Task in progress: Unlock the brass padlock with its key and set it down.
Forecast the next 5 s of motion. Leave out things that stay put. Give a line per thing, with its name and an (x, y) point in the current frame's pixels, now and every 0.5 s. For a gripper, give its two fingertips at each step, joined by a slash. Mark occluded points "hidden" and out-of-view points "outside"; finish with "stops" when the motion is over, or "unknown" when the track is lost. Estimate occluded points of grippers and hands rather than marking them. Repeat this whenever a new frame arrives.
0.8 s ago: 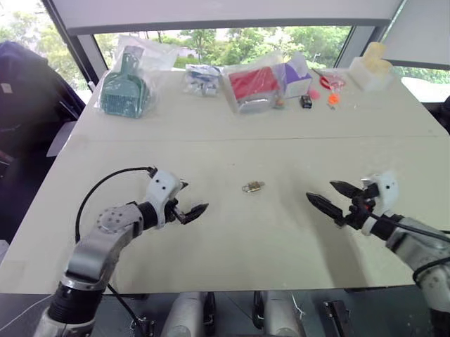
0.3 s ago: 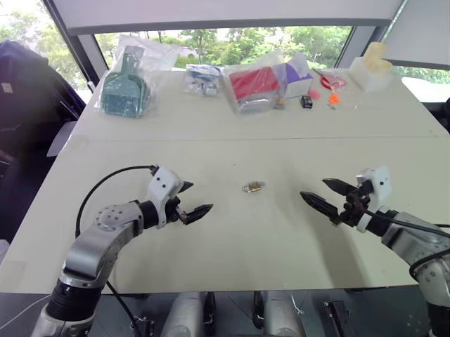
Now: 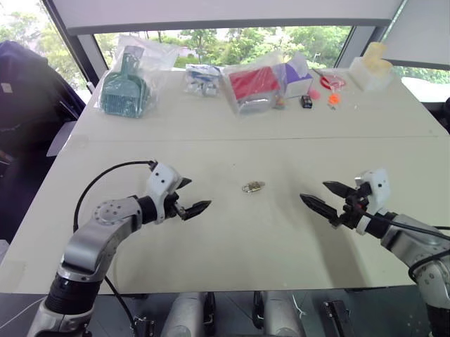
brass padlock: (252, 187) (252, 187) (252, 187) (252, 187) (254, 181) (267, 155) (283, 130) (283, 128) (283, 127) (282, 124) (281, 124)
small silver key: (262, 184) (262, 184) (262, 184) (262, 184) (263, 179) (276, 153) hidden hidden hidden hidden hidden
left gripper: (192, 180)/(212, 201) (188, 160)/(202, 184) (229, 164)/(241, 186) (254, 168)/(262, 188) (256, 170)/(262, 183) (271, 150)/(275, 160) (288, 122)/(292, 136) (289, 120)/(292, 135) (289, 119)/(292, 133) (289, 115)/(290, 129) (287, 115)/(287, 129)
right gripper: (322, 183)/(300, 194) (316, 184)/(295, 195) (322, 182)/(297, 191) (326, 177)/(298, 185) (322, 167)/(295, 173) (307, 144)/(291, 144) (292, 120)/(290, 121) (293, 118)/(291, 119) (294, 116)/(292, 117) stops

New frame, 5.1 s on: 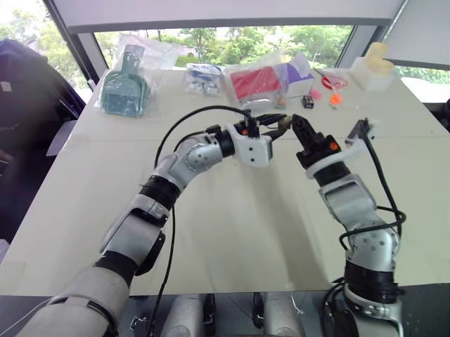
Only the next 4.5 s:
small silver key: hidden (297, 123) (301, 126) (295, 127) (294, 126) (296, 125) (294, 123) (295, 128) (295, 130) (293, 134)
left gripper: (287, 115)/(287, 129) (288, 118)/(288, 131) (290, 119)/(290, 136) (284, 110)/(285, 139) (279, 109)/(283, 145) (258, 106)/(271, 138) (263, 104)/(275, 135) (263, 94)/(275, 125) (261, 92)/(273, 123) (255, 95)/(268, 126)
right gripper: (294, 114)/(292, 117) (297, 136)/(287, 136) (289, 132)/(282, 131) (284, 133)/(281, 134) (283, 134)/(281, 135) (285, 133)/(283, 134) (283, 132)/(281, 133) (282, 131)/(280, 133) (281, 132)/(279, 133) (281, 136)/(279, 137)

